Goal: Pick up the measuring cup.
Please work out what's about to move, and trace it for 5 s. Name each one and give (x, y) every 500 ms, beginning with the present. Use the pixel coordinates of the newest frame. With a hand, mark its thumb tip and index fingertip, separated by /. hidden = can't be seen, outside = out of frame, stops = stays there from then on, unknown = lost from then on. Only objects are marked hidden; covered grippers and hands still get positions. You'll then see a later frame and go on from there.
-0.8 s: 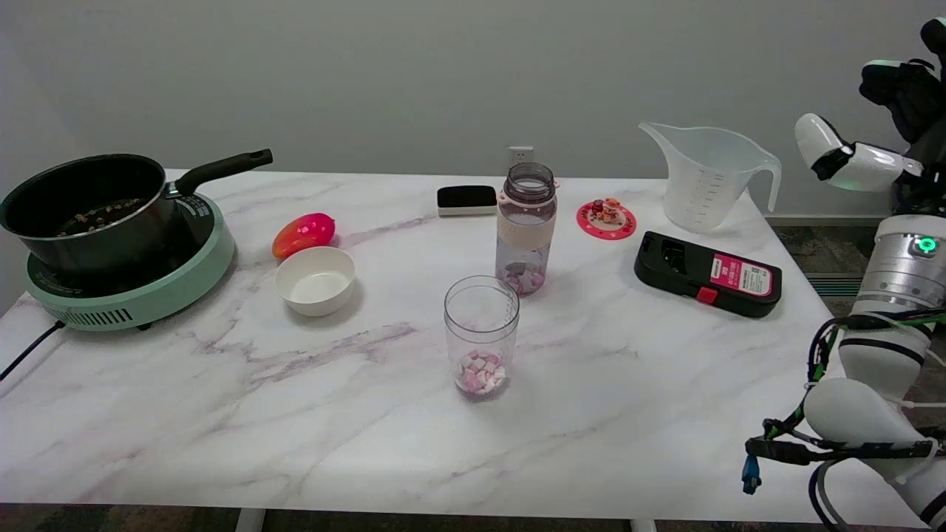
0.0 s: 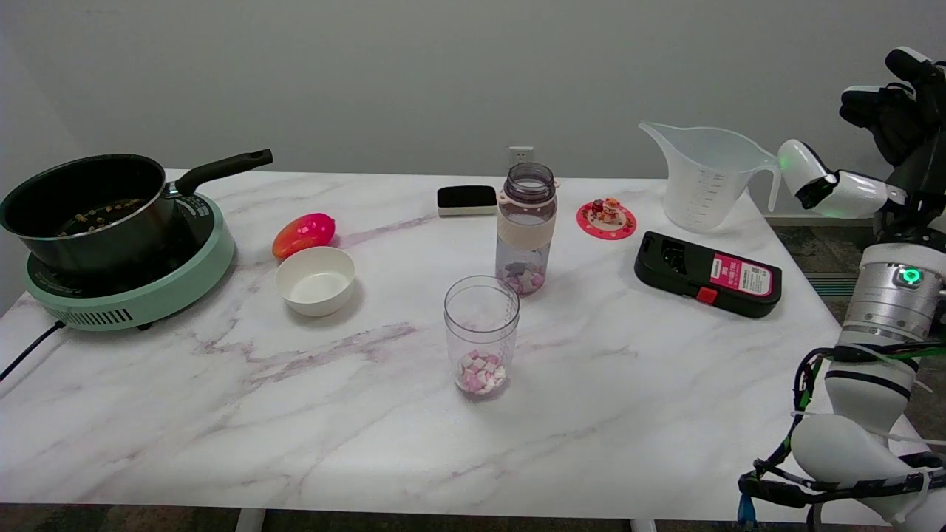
five-fingered robot hand: (786, 143)/(891, 55) (737, 177)/(821, 78) (677, 265)/(758, 108) (625, 293)/(680, 155) (603, 319)/(652, 199) (574, 348)/(621, 228) (545, 377)/(590, 256) (532, 387)/(577, 261) (522, 392)/(570, 261) (513, 395)/(561, 259) (504, 389)/(552, 256)

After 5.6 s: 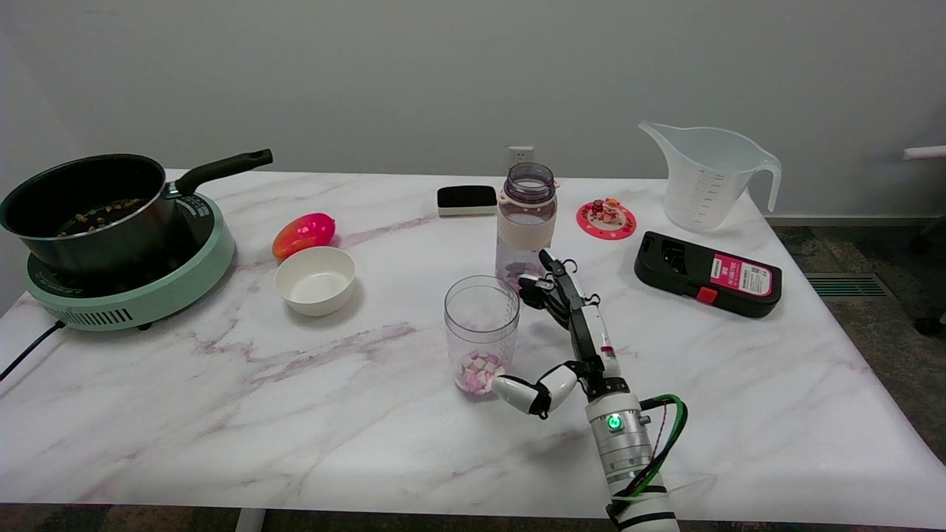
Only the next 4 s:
clear plastic cup with pink pieces: (482, 335) (482, 335) (482, 335) (481, 334) (481, 328) (488, 323) (524, 292) (576, 242) (618, 202)
five-fingered robot hand: (494, 383)/(541, 253) (479, 382)/(526, 252) (464, 381)/(510, 251) (450, 373)/(496, 250) (444, 354)/(478, 270) (448, 350)/(475, 282) (484, 318)/(514, 252) (538, 265)/(573, 202) (581, 222)/(619, 163)

